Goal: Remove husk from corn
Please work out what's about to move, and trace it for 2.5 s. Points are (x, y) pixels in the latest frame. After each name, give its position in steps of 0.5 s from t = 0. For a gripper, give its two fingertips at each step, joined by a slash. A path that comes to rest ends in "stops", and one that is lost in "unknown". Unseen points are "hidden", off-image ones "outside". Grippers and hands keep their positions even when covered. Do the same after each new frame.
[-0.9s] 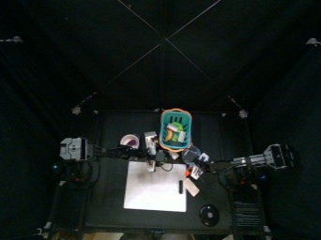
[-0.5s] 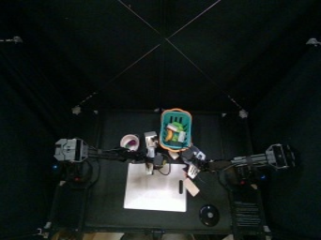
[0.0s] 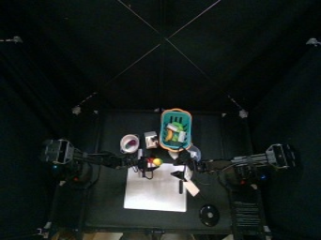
yellow corn with green husk: (157, 162) (158, 169) stops
robot's left gripper: (160, 159)/(159, 170) (159, 166)/(159, 177) stops
robot's right gripper: (172, 176)/(174, 166) (164, 172)/(167, 162) (162, 172)/(164, 162) (162, 170)/(163, 165) (162, 169)/(163, 167) (163, 168)/(164, 166)

